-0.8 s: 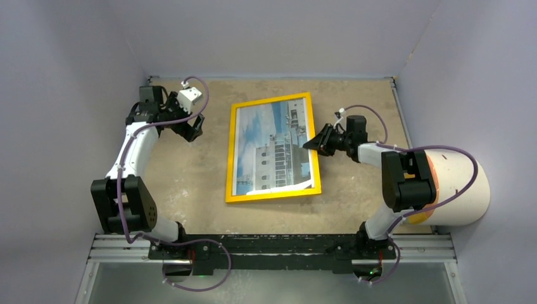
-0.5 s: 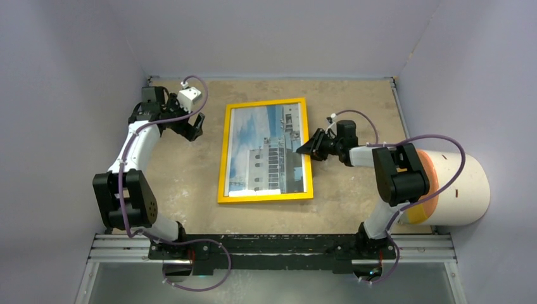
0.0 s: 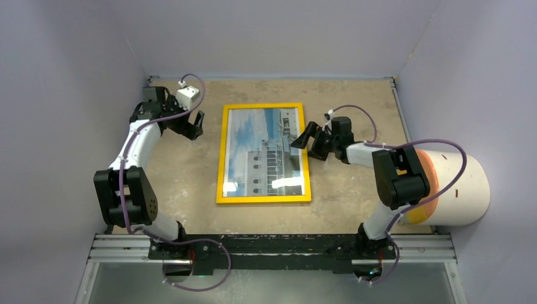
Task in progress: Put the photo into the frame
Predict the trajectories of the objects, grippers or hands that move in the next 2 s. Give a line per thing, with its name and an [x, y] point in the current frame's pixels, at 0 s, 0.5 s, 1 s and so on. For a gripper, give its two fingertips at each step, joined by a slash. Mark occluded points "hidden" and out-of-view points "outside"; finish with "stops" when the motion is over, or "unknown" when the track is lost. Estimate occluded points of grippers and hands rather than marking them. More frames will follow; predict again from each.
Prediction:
robot's left gripper: [183, 120]/[202, 132] [174, 125]/[197, 130] [181, 140]/[203, 142] [193, 146]/[215, 153] [188, 138]/[212, 144]
robot's right gripper: [293, 145]/[307, 153] [330, 122]/[353, 129] [352, 139]/[374, 148] [348, 150]/[371, 156] [349, 136]/[372, 143]

